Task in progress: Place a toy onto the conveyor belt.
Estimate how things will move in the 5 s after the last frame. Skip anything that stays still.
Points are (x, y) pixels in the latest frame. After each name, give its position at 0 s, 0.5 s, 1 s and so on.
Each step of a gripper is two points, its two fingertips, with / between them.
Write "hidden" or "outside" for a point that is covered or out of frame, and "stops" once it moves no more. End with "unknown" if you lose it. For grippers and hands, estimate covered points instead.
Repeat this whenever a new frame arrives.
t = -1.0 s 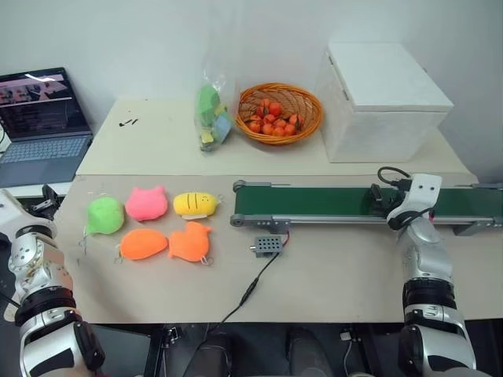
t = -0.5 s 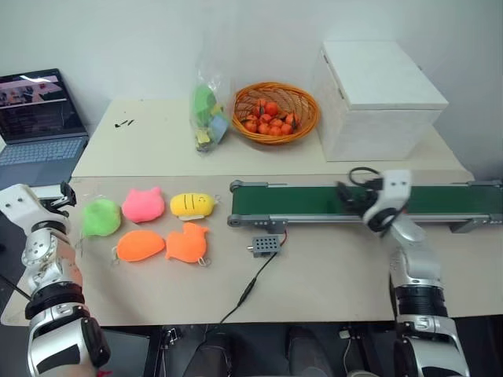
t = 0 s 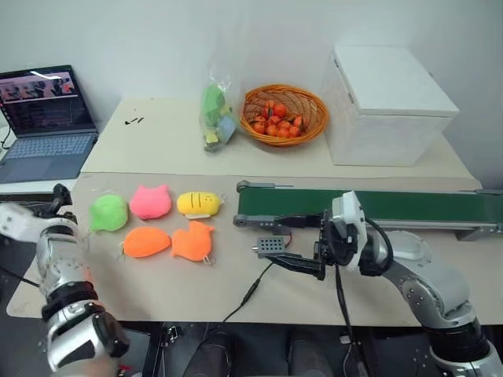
green plush toy: (108, 213) (119, 209) (117, 209) (114, 209) (114, 209) (111, 210) (103, 185) (84, 121) (223, 138) (261, 186) (277, 192)
left gripper: (59, 185)/(65, 196) (95, 226)/(95, 240) (104, 201)/(104, 218) (112, 197)/(112, 216) (105, 204)/(109, 220) (105, 206)/(108, 219) (99, 185)/(102, 193) (82, 123)/(87, 131) (212, 142)/(216, 149) (256, 183)/(251, 194) (248, 174)/(246, 194)
right gripper: (264, 256)/(274, 221) (267, 257)/(278, 223) (269, 254)/(281, 222) (272, 250)/(284, 219) (271, 250)/(283, 221) (270, 249)/(282, 221) (269, 250)/(282, 222) (268, 252)/(281, 225) (268, 247)/(281, 221) (273, 241)/(286, 214) (279, 240)/(292, 213)

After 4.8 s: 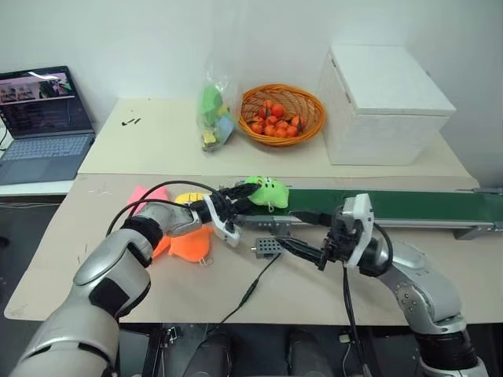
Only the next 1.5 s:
green plush toy: (266, 192) (292, 192) (318, 193) (347, 193)
left gripper: (261, 185)/(254, 203) (229, 158)/(234, 180) (196, 130)/(215, 157) (157, 106)/(191, 132)
right gripper: (276, 239)/(289, 212) (283, 242)/(296, 215) (291, 244)/(303, 219) (293, 253)/(305, 227)

